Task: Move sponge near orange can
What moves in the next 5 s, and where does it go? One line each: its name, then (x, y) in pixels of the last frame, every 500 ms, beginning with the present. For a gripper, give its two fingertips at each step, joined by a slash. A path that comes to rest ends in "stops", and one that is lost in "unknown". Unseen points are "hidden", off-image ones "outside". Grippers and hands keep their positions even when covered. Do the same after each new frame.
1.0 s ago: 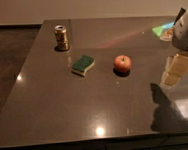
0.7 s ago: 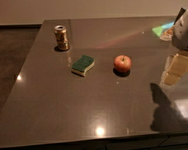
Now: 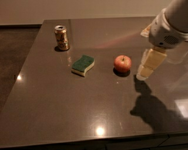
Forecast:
green and yellow sponge: (83, 66) (83, 66) (83, 66) (83, 66) (83, 66) (83, 66) (81, 67) (81, 60) (81, 54) (80, 48) (76, 48)
robot gripper: (140, 79)/(142, 34) (123, 74)/(125, 35) (108, 72)/(111, 37) (98, 73)/(101, 42) (93, 75)/(95, 46) (88, 76)/(91, 51) (86, 72)/(87, 58) (85, 64)/(86, 53) (84, 56)/(86, 49) (82, 51)/(84, 44) (79, 50)/(81, 43)

